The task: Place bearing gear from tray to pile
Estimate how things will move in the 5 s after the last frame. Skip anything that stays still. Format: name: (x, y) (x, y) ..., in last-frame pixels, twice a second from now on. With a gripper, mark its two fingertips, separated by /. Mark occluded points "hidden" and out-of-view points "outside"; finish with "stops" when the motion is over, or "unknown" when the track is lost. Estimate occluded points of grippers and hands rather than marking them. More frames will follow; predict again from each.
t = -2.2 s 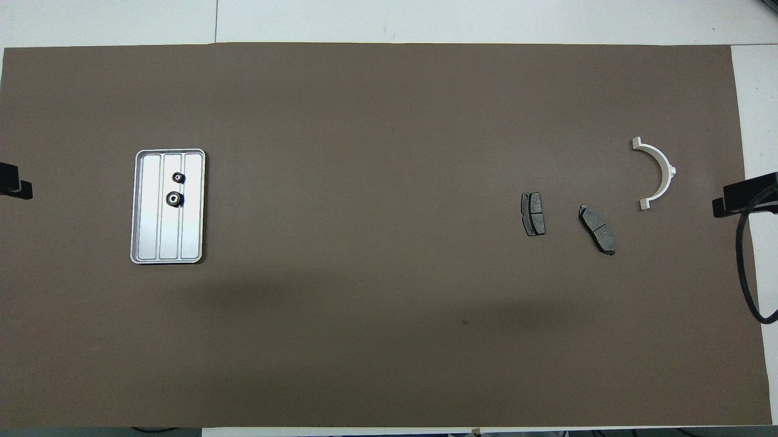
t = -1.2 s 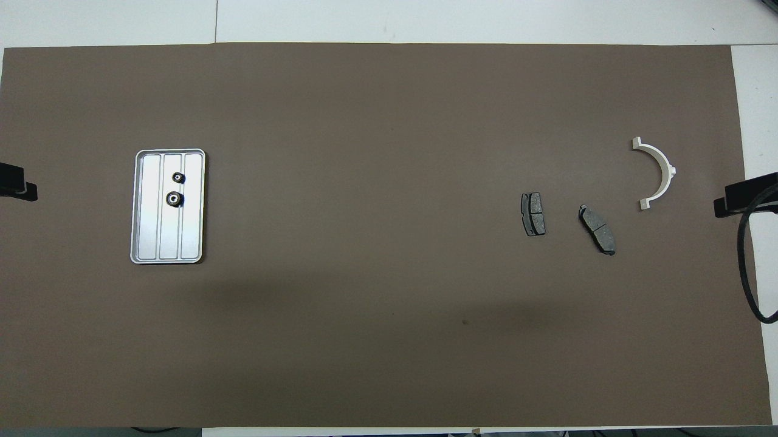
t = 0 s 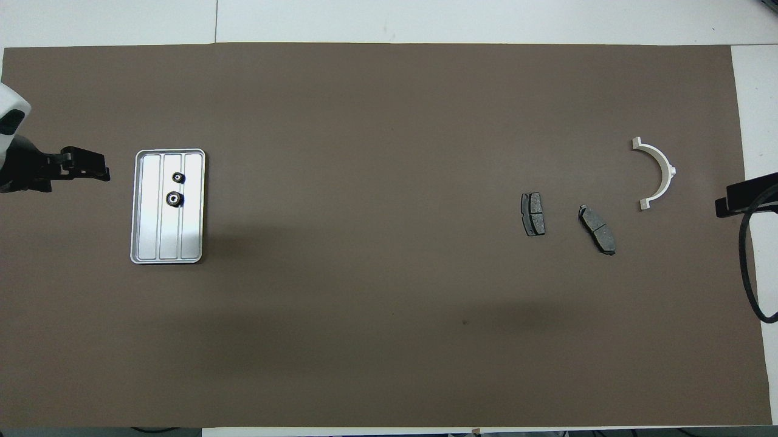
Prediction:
robot's left gripper: (123, 176)/(71, 186) (155, 190)/(112, 197) (170, 192)/(138, 196) (178, 193)/(147, 196) (181, 193)/(150, 196) (184, 193)/(153, 196) (186, 194)/(156, 196) (184, 196)/(158, 199) (180, 196)/(165, 198) (200, 170)/(183, 174) (304, 174)/(288, 183)
robot's right gripper: outside/(724, 208) outside/(723, 209) outside/(721, 213) outside/(725, 214) outside/(721, 215) outside/(722, 216) outside/(727, 213) outside/(726, 213) outside/(725, 209) outside/(728, 201) outside/(735, 193)

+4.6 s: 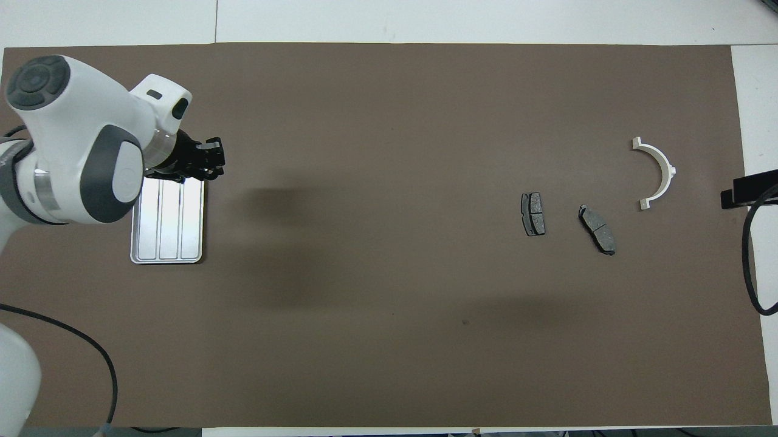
robot's left gripper: (223, 168)/(207, 174) (321, 179)/(305, 188) (368, 201)/(353, 209) (380, 206)/(366, 214) (383, 206)/(369, 214) (382, 208)/(369, 217) (385, 189)/(350, 213) (305, 157)/(264, 180) (207, 149)/(164, 160) (184, 159)/(146, 166) (177, 169)/(145, 174)
robot's right gripper: outside/(728, 199) outside/(739, 190) (763, 161)/(699, 159) (722, 142)/(665, 141) (702, 140)/(646, 140) (698, 139)/(642, 141) (699, 140)/(642, 141) (642, 141)/(586, 141) (496, 178)/(442, 176) (442, 199)/(393, 199) (414, 211)/(368, 211)

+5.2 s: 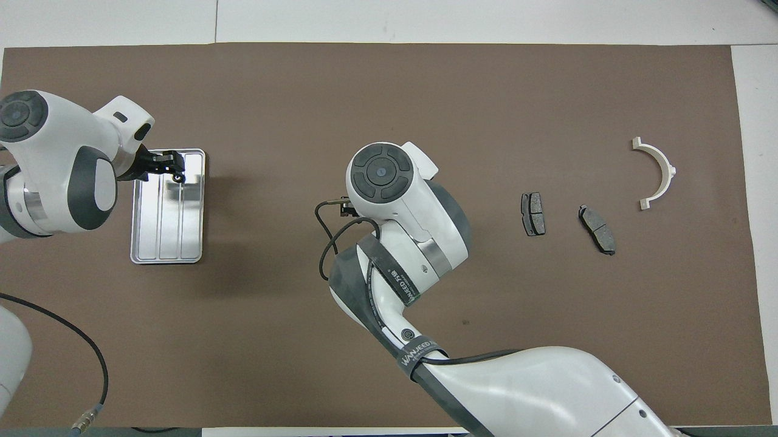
robot's left gripper: (177, 170)/(146, 175) (181, 170)/(155, 176) (185, 176)/(159, 181) (187, 176)/(161, 181) (186, 176)/(164, 180) (187, 176)/(165, 180) (186, 176)/(165, 180) (181, 176)/(171, 178) (182, 169)/(171, 171) (241, 162)/(230, 166) (344, 186)/(333, 191)
robot's right gripper: (407, 211)/(362, 211) (402, 205)/(358, 205) (400, 200)/(357, 200) (403, 204)/(360, 204) (401, 211)/(360, 211) (399, 213)/(357, 214) (396, 214)/(361, 215) (386, 215)/(371, 215) (400, 194)/(384, 194) (537, 130)/(518, 132) (642, 140)/(624, 142)

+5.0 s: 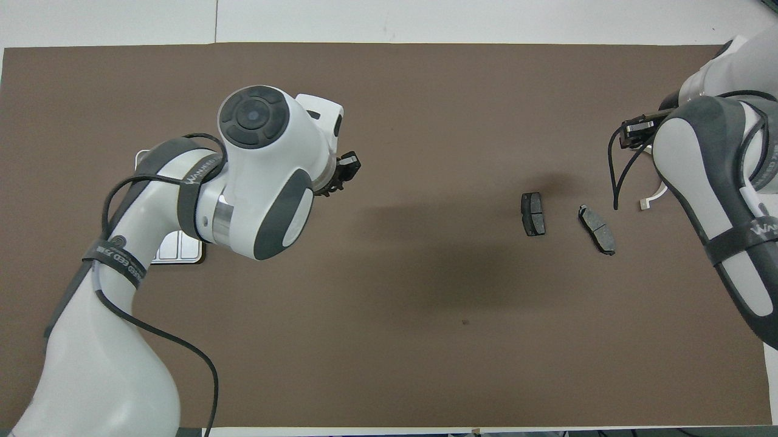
robot's left gripper: (350, 188)/(340, 194) (392, 198)/(383, 203) (402, 200)/(393, 205) (402, 200)/(392, 205) (400, 200)/(391, 205) (403, 198)/(388, 207) (399, 165)/(362, 189) (275, 126)/(231, 156) (142, 133)/(88, 161) (66, 161)/(7, 187) (67, 181)/(8, 204)
robot's right gripper: (640, 141)/(622, 144) (625, 161)/(608, 163) (623, 167)/(607, 169) (615, 167)/(599, 169) (614, 168)/(598, 170) (612, 170)/(597, 172) (610, 172)/(595, 174) (623, 169)/(592, 174) (608, 160)/(569, 164) (511, 184)/(470, 184) (442, 218)/(403, 215)

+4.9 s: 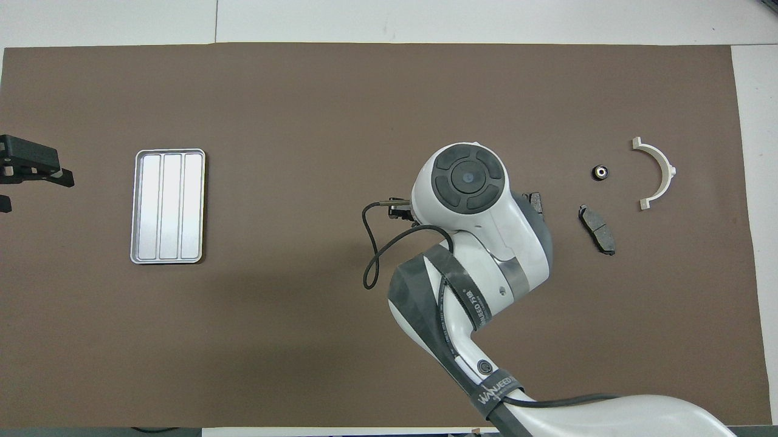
robot's right gripper: (447, 217)/(407, 215) (428, 214)/(392, 211) (419, 212)/(385, 209) (417, 209)/(387, 206) (412, 208)/(391, 205) (407, 206)/(397, 205) (426, 180)/(415, 179) (535, 131)/(523, 132) (601, 135)/(589, 137) (588, 157)/(577, 159) (580, 169)/(570, 170)

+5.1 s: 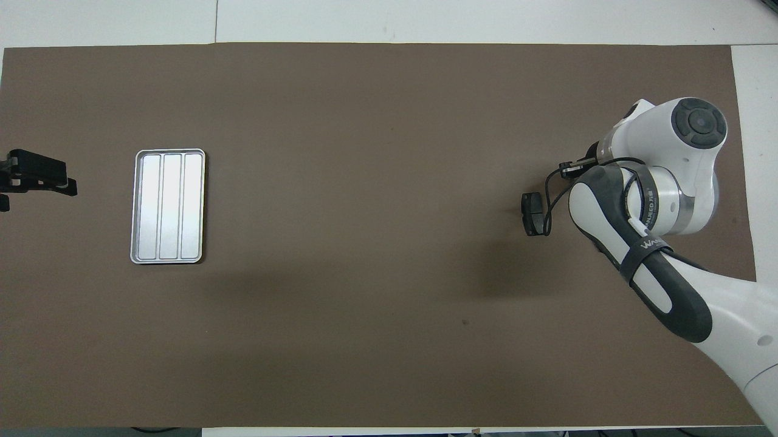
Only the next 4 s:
robot's right gripper: (580, 171)/(569, 173) (578, 180)/(568, 182) (585, 179)/(554, 184) (616, 157)/(568, 163) (715, 145)/(655, 153) (777, 165)/(710, 172) (772, 181)/(705, 188) (772, 197)/(705, 203) (772, 201)/(706, 208)

